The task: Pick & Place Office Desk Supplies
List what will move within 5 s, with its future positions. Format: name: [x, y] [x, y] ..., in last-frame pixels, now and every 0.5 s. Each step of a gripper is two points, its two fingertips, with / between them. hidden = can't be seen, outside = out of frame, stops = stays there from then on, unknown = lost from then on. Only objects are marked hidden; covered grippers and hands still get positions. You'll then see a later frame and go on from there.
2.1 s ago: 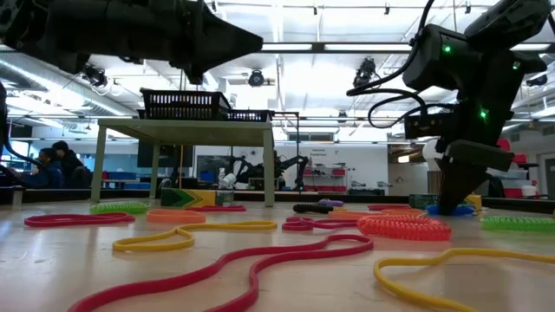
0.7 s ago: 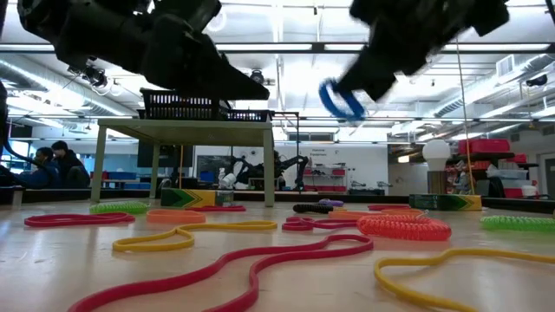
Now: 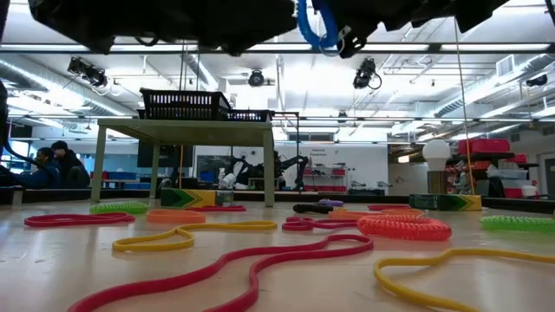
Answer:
blue spiral wrist coil: [317, 21] [292, 23] [266, 25] [240, 27] [206, 62] [178, 91] hidden hidden hidden hidden hidden
robot's left gripper: [299, 19]/[297, 5] [315, 1]/outside [292, 47]/[292, 46] [237, 26]/[238, 25] [196, 57]/[198, 57] [181, 101]/[183, 101] [174, 108]/[184, 107] [181, 63]/[187, 60] [206, 19]/[206, 19] [213, 55]/[213, 54] [192, 49]/[192, 49]
robot's right gripper: outside outside [309, 10]/[301, 28] [311, 61]/[309, 65] [311, 64]/[310, 64] [310, 63]/[310, 63] [310, 63]/[310, 63] [309, 63]/[309, 64] [328, 84]/[328, 84] [341, 101]/[341, 101] [341, 101]/[341, 102]

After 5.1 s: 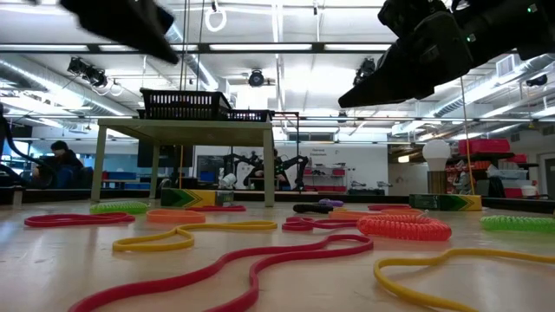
robot's left gripper: [172, 64]/[172, 63] [59, 128]/[51, 126] [103, 133]/[102, 132] [154, 94]/[154, 94] [171, 113]/[171, 113] [200, 120]/[200, 120] [214, 127]/[214, 127] stops
robot's right gripper: [341, 101]/[341, 102] [341, 102]/[341, 102] [341, 102]/[341, 102] [341, 102]/[341, 102] [341, 102]/[341, 102] [341, 102]/[341, 102] [341, 102]/[341, 102] [339, 98]/[339, 98] [324, 55]/[324, 56] [369, 96]/[369, 96] [478, 158]/[478, 158]

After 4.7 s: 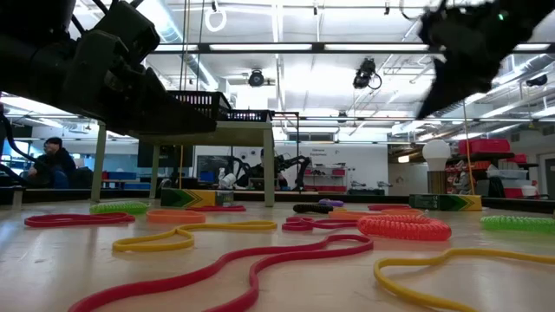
yellow and green crayon box: [446, 202] [446, 202] [445, 202] [439, 202] [439, 198] [441, 175] [419, 156] [387, 153] [366, 167] [355, 171] [357, 174]
robot's right gripper: [419, 118]/[420, 118] [463, 164]/[465, 164] [455, 187]/[469, 186] [451, 202]/[461, 204] [452, 194]/[452, 194] [449, 158]/[449, 158] [428, 125]/[428, 125] [382, 124]/[382, 124] [364, 135]/[364, 135] [352, 139]/[352, 139] [354, 143]/[354, 143]

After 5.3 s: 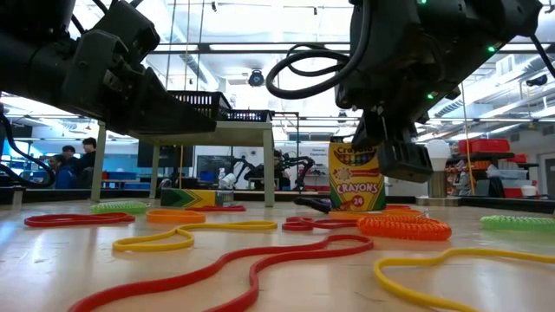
robot's left gripper: [214, 127]/[214, 127] [214, 127]/[214, 127] [214, 127]/[214, 127] [214, 127]/[214, 127] [214, 127]/[214, 127] [214, 127]/[214, 127] [214, 127]/[214, 127] [216, 122]/[216, 122] [236, 109]/[236, 109] [269, 93]/[269, 92] [275, 101]/[276, 95]
robot's right gripper: [355, 148]/[355, 144] [357, 151]/[356, 145] [358, 156]/[356, 140] [358, 119]/[359, 105] [353, 15]/[353, 15] [344, 2]/[345, 2] [369, 59]/[373, 62] [402, 87]/[404, 89] [419, 117]/[419, 119] [414, 140]/[416, 144] [404, 155]/[405, 160]

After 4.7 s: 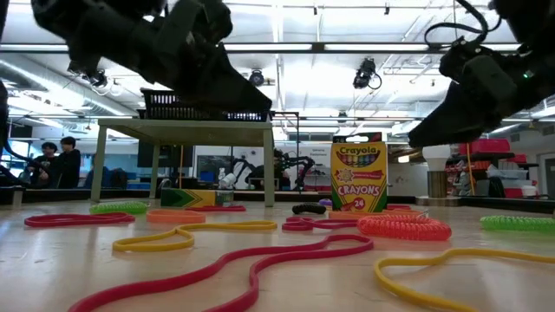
yellow and green crayon box: [359, 174] [359, 174] [359, 174] [349, 143] [277, 148] [245, 158] [236, 164] [228, 170] [222, 156] [217, 139] [211, 123]
robot's left gripper: [270, 105]/[270, 103] [275, 101]/[277, 95] [275, 90]/[275, 84] [212, 57]/[212, 55] [183, 87]/[177, 77] [180, 88]/[170, 74] [194, 68]/[192, 57] [211, 83]/[208, 70] [237, 123]/[228, 114] [238, 166]/[234, 164] [219, 117]/[218, 112]
robot's right gripper: [408, 135]/[409, 143] [395, 155]/[396, 159] [365, 160]/[367, 162] [358, 131]/[358, 133] [282, 98]/[282, 101] [230, 146]/[232, 147] [233, 148]/[238, 149] [311, 113]/[308, 114] [368, 125]/[368, 125] [362, 99]/[362, 99] [354, 91]/[354, 91]

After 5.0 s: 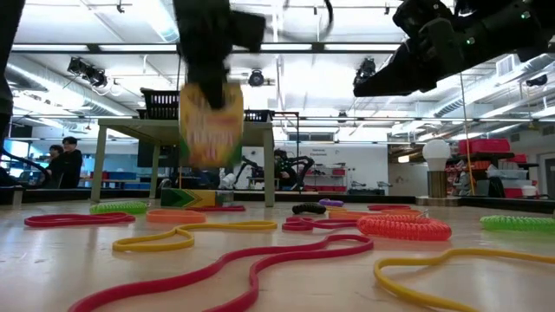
yellow and green crayon box: [211, 122] [190, 31] [187, 57] [178, 79] [176, 88] [177, 89] [178, 90] [179, 92] stops
robot's left gripper: [218, 107]/[218, 102] [196, 20]/[203, 15] [186, 55]/[193, 53] [174, 74]/[182, 73] [175, 82]/[183, 82] [175, 82]/[182, 82] [176, 82]/[184, 82] [179, 88]/[186, 88] [177, 88]/[190, 87] [176, 87]/[189, 87] [193, 64]/[203, 62]

